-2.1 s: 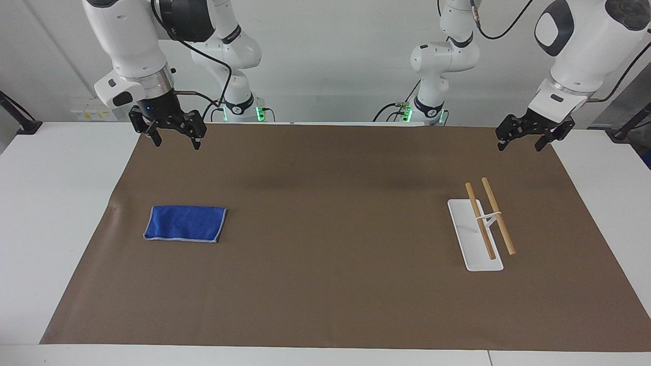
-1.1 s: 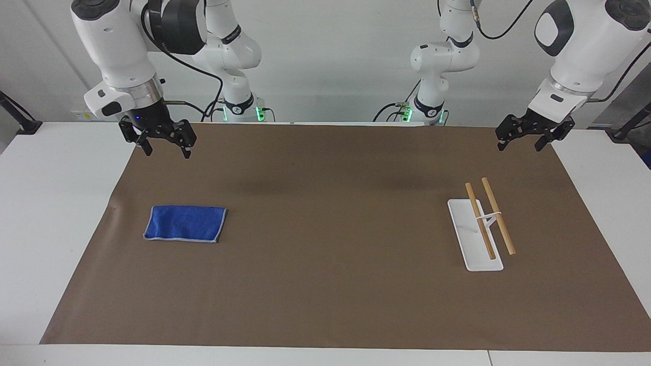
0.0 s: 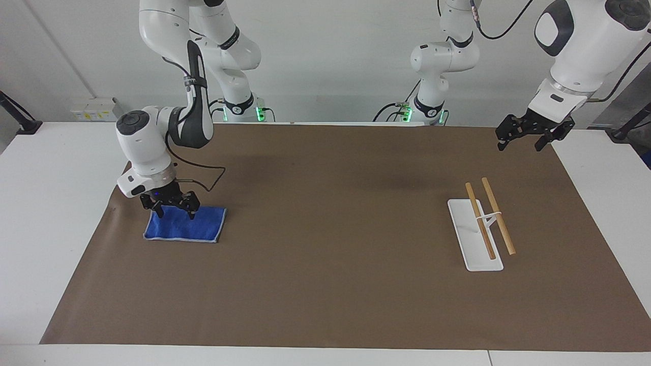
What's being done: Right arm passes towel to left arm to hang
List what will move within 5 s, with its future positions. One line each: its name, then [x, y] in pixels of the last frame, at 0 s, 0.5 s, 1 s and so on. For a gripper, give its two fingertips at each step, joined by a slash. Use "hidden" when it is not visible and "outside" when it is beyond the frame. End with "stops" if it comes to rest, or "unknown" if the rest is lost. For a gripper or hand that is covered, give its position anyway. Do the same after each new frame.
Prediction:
blue towel: [185, 224] [185, 224] [185, 224] [186, 225] [194, 225] [228, 222] [279, 207] [320, 190] [336, 180] [349, 173] [350, 172]
robot's left gripper: [503, 148]/[537, 148] [503, 148]/[537, 148] [503, 148]/[537, 148] [503, 148]/[537, 148] [503, 148]/[537, 148] [503, 148]/[537, 148] [503, 148]/[537, 148] [503, 148]/[537, 148] [497, 147]/[531, 147] [448, 159]/[472, 154] [427, 177]/[434, 166]
robot's right gripper: [163, 217]/[192, 218] [166, 224]/[194, 225] [169, 223]/[196, 225] [177, 225]/[188, 226] [186, 226]/[189, 226] [217, 216]/[220, 216] [276, 200]/[280, 200] [315, 182]/[319, 181] [333, 172]/[337, 171] [343, 164]/[347, 163] [344, 163]/[348, 162]

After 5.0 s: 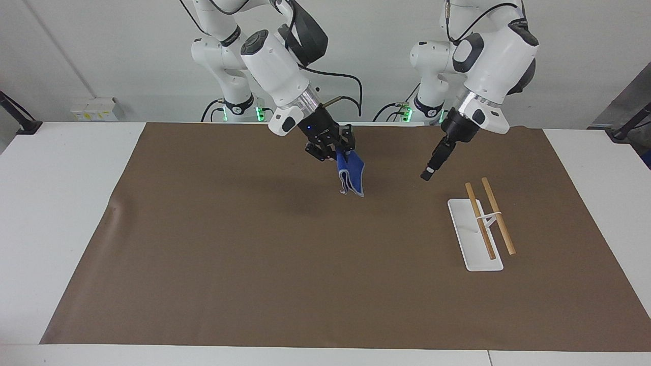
robot's left gripper: [425, 178]/[432, 167] [387, 185]/[391, 172] [373, 186]/[376, 172] [362, 182]/[364, 166] [361, 181]/[362, 166] [361, 182]/[359, 169] [361, 184]/[359, 170] [357, 184]/[357, 174] [355, 182]/[355, 176] [355, 178]/[355, 178] [361, 180]/[361, 180]

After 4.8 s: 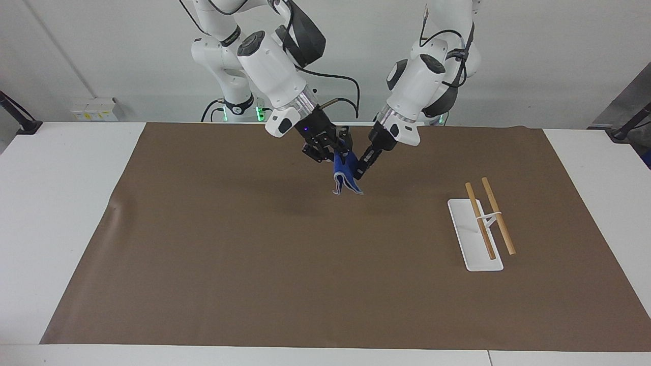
blue towel: [346, 173] [353, 191] [380, 200] [456, 212] [501, 201] [506, 200] [487, 205] [477, 226] [485, 232] [498, 232] [501, 231]
robot's left gripper: [357, 178]/[357, 178] [372, 184]/[372, 184] [413, 195]/[413, 195] [485, 204]/[486, 204] [545, 198]/[545, 198] [550, 196]/[550, 195] [517, 200]/[517, 200] [499, 226]/[499, 226] [522, 232]/[522, 232] [546, 231]/[546, 231] [560, 228]/[560, 228]
robot's right gripper: [341, 165]/[345, 164] [323, 166]/[347, 159] [269, 162]/[297, 158] [213, 169]/[243, 169] [181, 169]/[214, 173] [177, 168]/[210, 172] [168, 168]/[202, 172] [162, 161]/[197, 165] [156, 147]/[192, 151] [153, 141]/[188, 146] [156, 141]/[191, 146]

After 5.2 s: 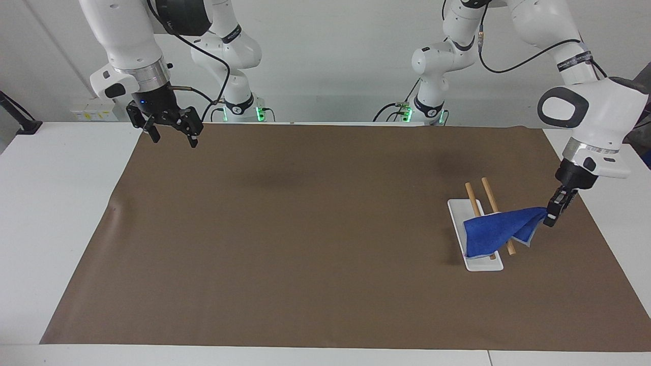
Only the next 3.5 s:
blue towel: [501, 230] [498, 217] [493, 216] [489, 217] stops
robot's left gripper: [551, 224]/[551, 224] [543, 199]/[543, 199] [538, 206]/[539, 206] [533, 213]/[534, 213] [527, 213]/[527, 213] [522, 215]/[530, 209] [554, 207]/[565, 198] [565, 192]/[578, 183]

